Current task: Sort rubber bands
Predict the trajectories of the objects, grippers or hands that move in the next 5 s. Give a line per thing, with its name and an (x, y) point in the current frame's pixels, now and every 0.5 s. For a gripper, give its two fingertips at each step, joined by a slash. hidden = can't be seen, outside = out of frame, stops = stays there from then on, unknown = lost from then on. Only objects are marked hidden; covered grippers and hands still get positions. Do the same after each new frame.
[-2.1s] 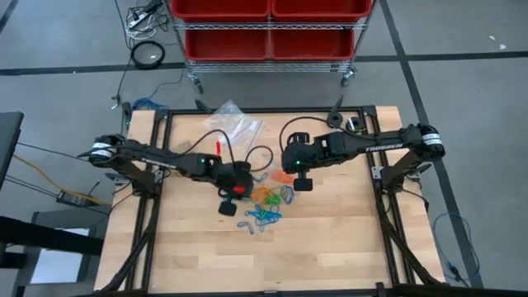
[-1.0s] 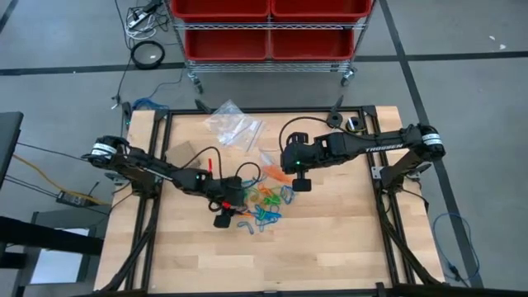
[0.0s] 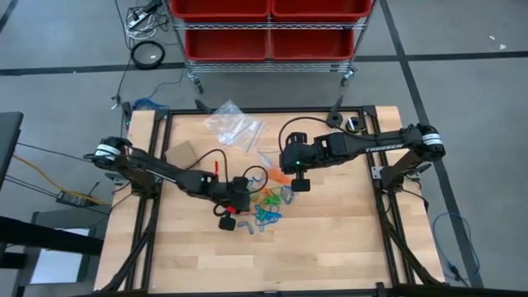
orange rubber band: (245, 214) (244, 217) (243, 220) (243, 221) (244, 222) (241, 227) (242, 232) (252, 229) stops
blue rubber band: (246, 227) (246, 227) (246, 227) (246, 227) (247, 227) (243, 231) (234, 236) stops
robot's left gripper: (249, 211)/(249, 211) (242, 216)/(241, 220) (238, 225)/(238, 227) (242, 225)/(238, 232) (244, 229)/(243, 230) (243, 230)/(243, 230) (241, 227)/(237, 235) (245, 225)/(242, 233) (248, 233)/(244, 240) stops

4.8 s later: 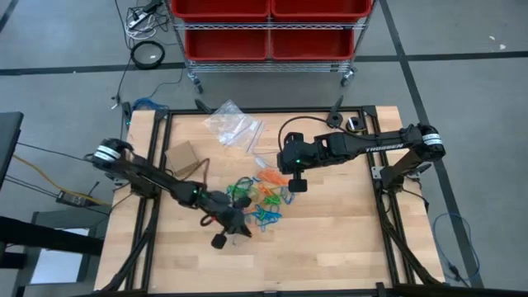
clear zip bag with orange bands: (271, 168) (270, 168) (269, 174) (269, 179) (268, 182) (267, 182) (265, 177) (262, 168) (259, 161) (257, 156) (256, 155)
orange rubber band: (251, 230) (247, 229) (257, 210) (267, 191) (269, 183) (268, 187) (266, 183) (262, 175) (259, 168) (259, 162) (259, 163)
robot's left gripper: (251, 237)/(251, 237) (245, 235)/(244, 236) (252, 229)/(252, 229) (272, 190)/(272, 190) (271, 176)/(271, 177) (269, 179)/(268, 185) (267, 178)/(265, 187) (244, 184)/(242, 193) (248, 202)/(247, 210) (259, 211)/(258, 216) (254, 203)/(254, 203)
robot's right gripper: (281, 165)/(281, 165) (279, 165)/(279, 165) (279, 165)/(279, 165) (277, 173)/(277, 173) (278, 180)/(278, 180) (278, 179)/(278, 179) (278, 178)/(278, 178) (276, 164)/(276, 164) (268, 152)/(268, 152) (265, 146)/(265, 146) (262, 149)/(262, 149)

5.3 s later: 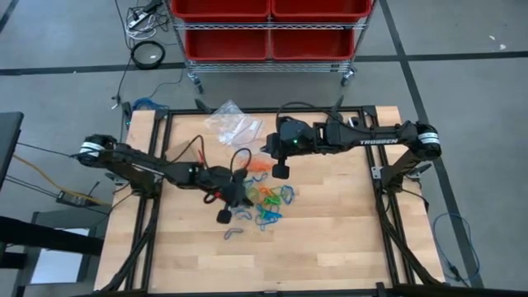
clear zip bag with orange bands: (255, 157) (253, 156) (253, 159) (254, 162) (254, 166) (254, 171) (254, 174) (260, 166) (279, 139) (285, 145) (291, 151)
orange rubber band: (258, 166) (256, 166) (256, 168) (256, 170) (256, 174) (255, 178) (256, 181) (262, 172) (279, 148) (285, 154) (291, 160)
orange rubber band: (246, 208) (247, 213) (250, 205) (253, 198) (255, 189) (256, 180) (257, 172) (261, 171) (276, 147) (283, 153) (289, 159)
blue rubber band: (239, 210) (246, 219) (249, 224) (252, 228) stops
robot's left gripper: (254, 206)/(254, 206) (248, 220)/(247, 222) (249, 219)/(249, 221) (256, 203)/(255, 203) (256, 160)/(256, 160) (257, 158)/(257, 159) (258, 162)/(257, 168) (255, 165)/(251, 179) (250, 178)/(246, 190) (263, 186)/(261, 196) (259, 184)/(258, 190)
robot's right gripper: (261, 150)/(261, 150) (261, 150)/(261, 150) (261, 151)/(261, 151) (260, 154)/(260, 154) (257, 165)/(257, 165) (257, 167)/(257, 167) (258, 167)/(258, 167) (268, 155)/(268, 155) (296, 134)/(296, 134) (305, 143)/(305, 143) (304, 148)/(304, 148)

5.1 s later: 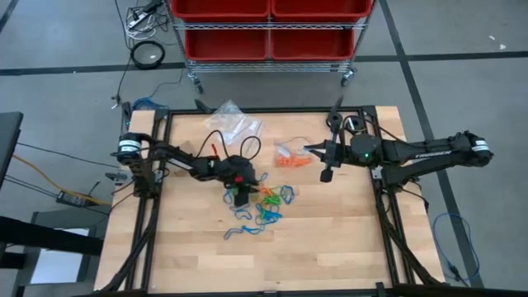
robot's left gripper: (259, 186)/(259, 192) (267, 189)/(267, 194) (267, 195)/(267, 196) (264, 188)/(264, 188) (261, 191)/(260, 198) (266, 188)/(265, 195) (266, 190)/(266, 190) (262, 186)/(261, 186) (261, 184)/(261, 193) (265, 188)/(264, 193) (265, 194)/(264, 194)

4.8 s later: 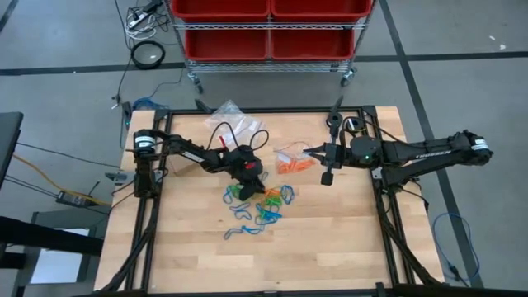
clear zip bag with orange bands: (294, 158) (290, 161) (274, 172) (275, 166) (280, 156) (281, 164) stops
orange rubber band: (295, 167) (292, 169) (274, 180) (276, 174) (283, 163) (281, 172) stops
orange rubber band: (294, 166) (290, 168) (273, 179) (274, 173) (281, 162) (280, 171) stops
orange rubber band: (270, 193) (261, 198) (257, 187) (255, 185) (255, 185) (271, 166) (275, 158) (276, 150) (278, 152) (279, 160) (280, 164)
orange rubber band: (272, 193) (262, 201) (263, 197) (270, 207) (279, 219) stops
robot's left gripper: (265, 190)/(265, 193) (267, 189)/(267, 189) (259, 173)/(259, 173) (253, 182)/(253, 182) (256, 182)/(256, 182) (273, 158)/(273, 158) (277, 148)/(277, 148) (279, 139)/(279, 139) (277, 139)/(277, 139) (274, 154)/(274, 156) (270, 150)/(270, 161)
robot's right gripper: (303, 152)/(303, 152) (298, 156)/(298, 156) (280, 167)/(280, 167) (287, 152)/(287, 152) (288, 152)/(288, 152) (286, 159)/(286, 159) stops

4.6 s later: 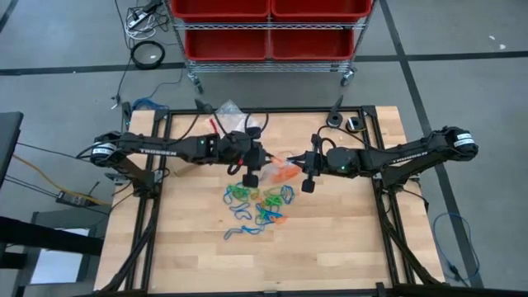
orange rubber band: (254, 194) (254, 194) (254, 194) (254, 194) hidden (265, 188) (273, 146) (283, 154) (282, 158) (281, 164) (280, 169)
robot's left gripper: (273, 157)/(273, 161) (268, 148)/(269, 161) (255, 184)/(253, 195) (258, 193)/(256, 204) (262, 201)/(262, 201) (264, 192)/(264, 192) (274, 144)/(274, 145) (281, 153)/(281, 153) (279, 152)/(279, 158) stops

